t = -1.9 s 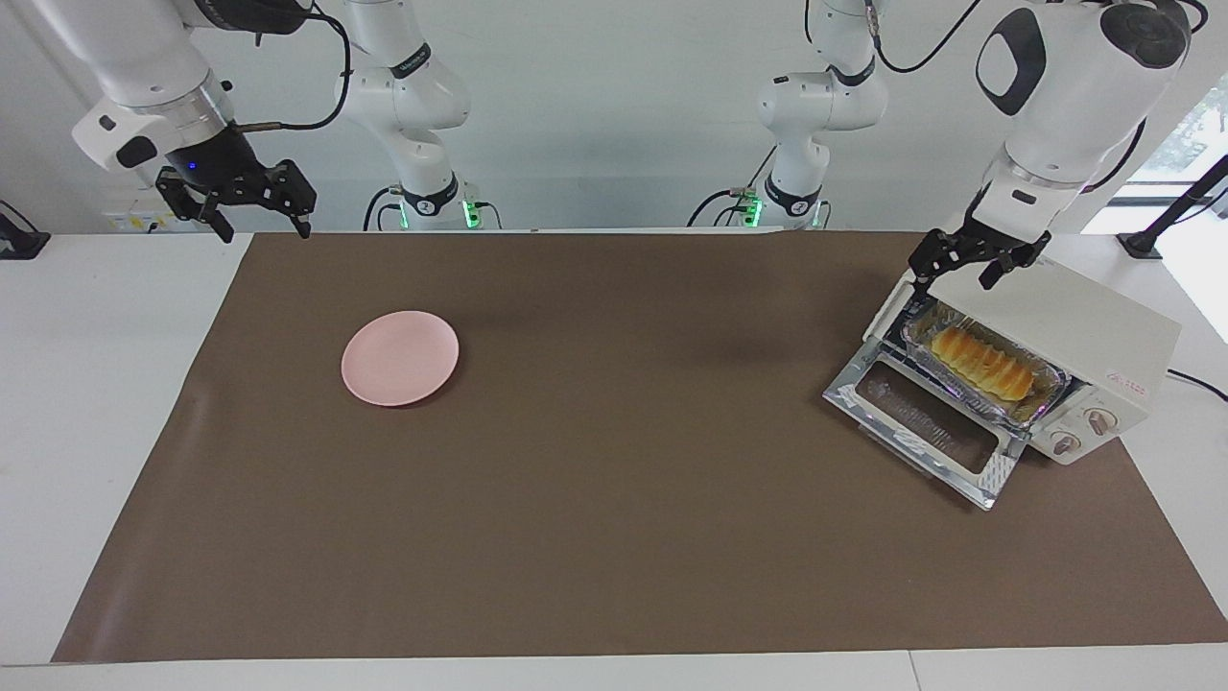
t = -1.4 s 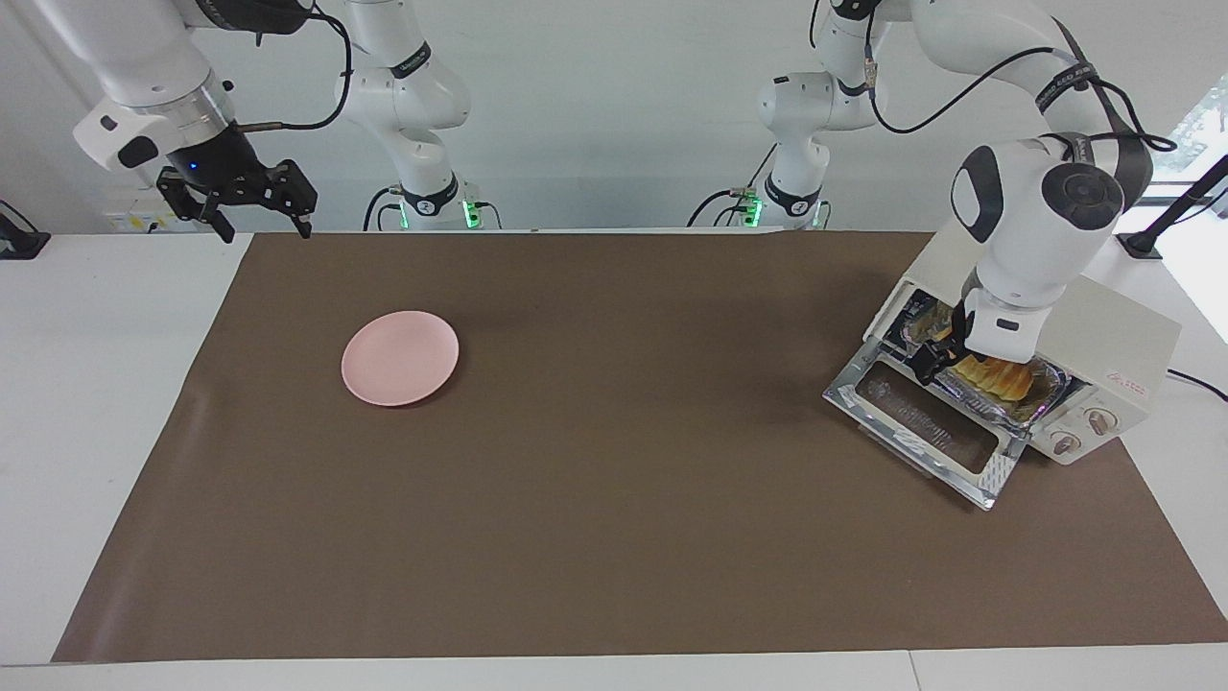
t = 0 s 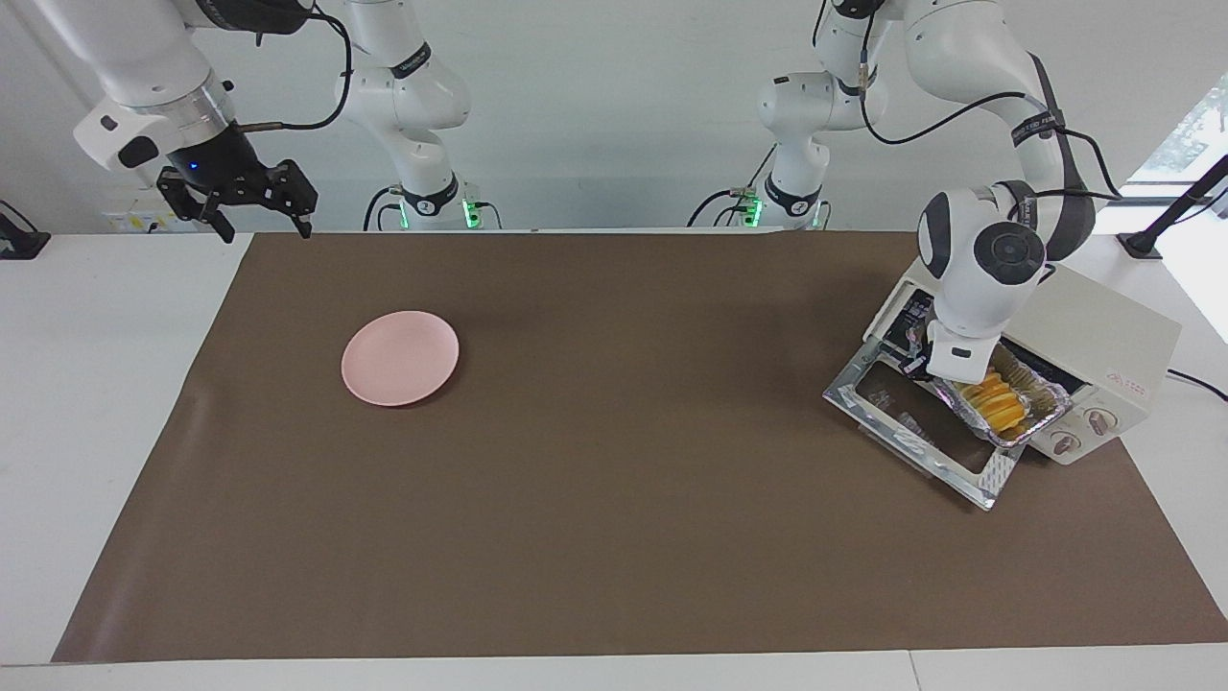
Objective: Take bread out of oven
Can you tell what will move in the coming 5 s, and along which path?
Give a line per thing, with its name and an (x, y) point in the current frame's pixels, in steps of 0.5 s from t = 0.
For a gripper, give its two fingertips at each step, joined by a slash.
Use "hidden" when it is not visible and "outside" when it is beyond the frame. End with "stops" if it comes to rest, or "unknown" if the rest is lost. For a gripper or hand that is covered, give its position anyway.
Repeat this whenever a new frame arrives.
golden ridged bread loaf: (986, 393) (848, 404) (732, 411) (676, 414) (675, 417) (675, 417) (675, 417) (675, 417) (675, 417) (668, 420) (613, 441)
aluminium foil tray: (990, 390) (856, 396) (739, 401) (680, 404) (675, 405) (675, 405) (675, 405) (675, 405) (675, 405) (668, 409) (611, 428)
robot's left gripper: (930, 378)/(931, 377) (800, 389)/(801, 389) (665, 387)/(666, 387) (633, 392)/(653, 390) (773, 358)/(828, 341) (890, 291)/(944, 275) (896, 280)/(950, 266) (894, 274)/(949, 262) stops
robot's right gripper: (233, 236)/(304, 232) (235, 234)/(306, 230) (234, 232)/(304, 229) (232, 232)/(302, 229) (242, 234)/(312, 230) (394, 288)/(458, 286) (528, 355)/(585, 358) (586, 407)/(639, 415) (603, 421)/(650, 427) (625, 426)/(631, 427) (600, 433)/(601, 434)

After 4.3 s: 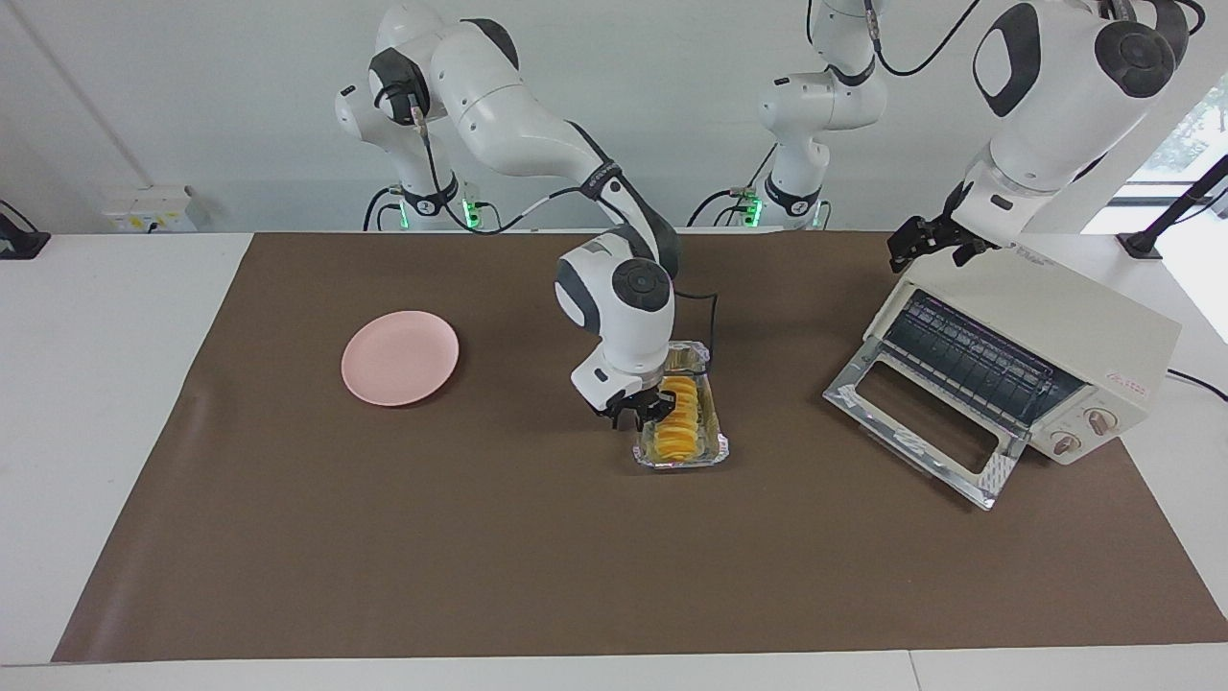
golden ridged bread loaf: (675, 417) (657, 426) (566, 457) (465, 485) (408, 509) (405, 511) (405, 511) (405, 511) (404, 513) (400, 506) (392, 480)
aluminium foil tray: (675, 405) (657, 414) (563, 443) (457, 471) (398, 496) stops
robot's right gripper: (613, 425)/(640, 428) (620, 429)/(621, 429) (534, 455)/(535, 455) (401, 496)/(402, 496) (358, 523)/(359, 523) (339, 508)/(379, 506) (355, 489)/(417, 482) (367, 504)/(427, 497) (385, 507)/(415, 505) (401, 507)/(407, 506) (384, 462)/(391, 461)

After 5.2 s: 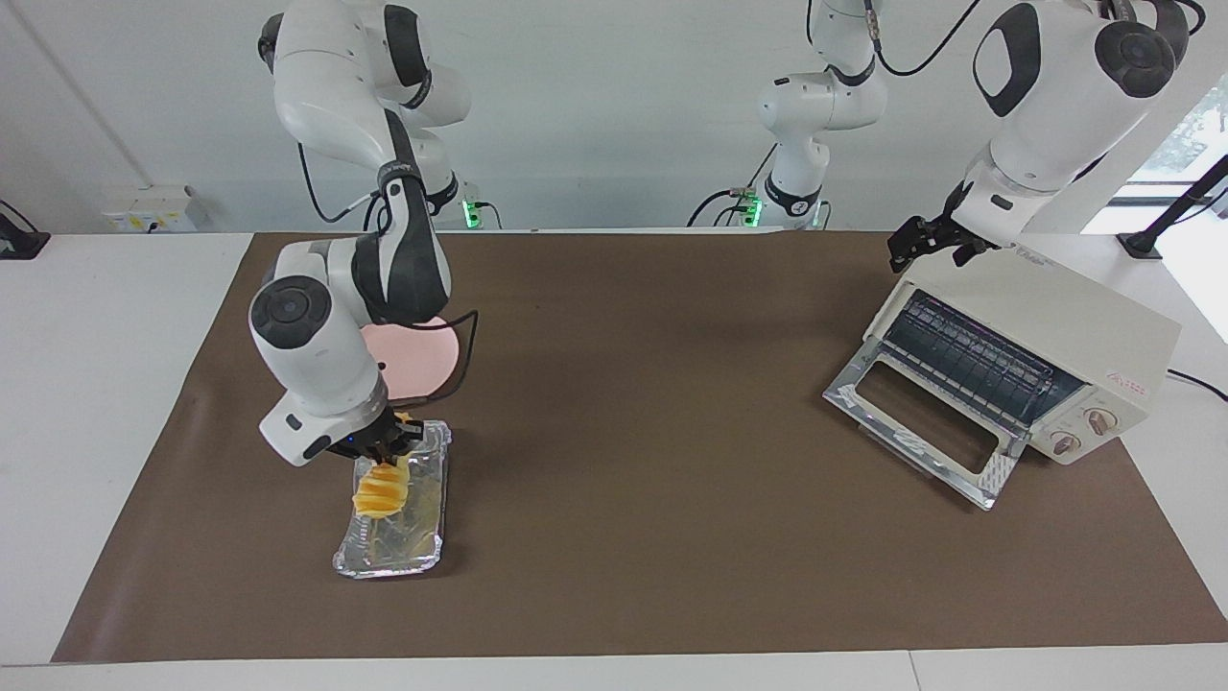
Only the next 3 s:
golden ridged bread loaf: (388, 466) (391, 378) (407, 367) stops
robot's right gripper: (376, 425)/(383, 425) (389, 360)/(395, 359) (409, 363)/(415, 362) (402, 365)/(425, 363) (374, 356)/(429, 353) (287, 322)/(352, 315) (252, 243)/(322, 233)

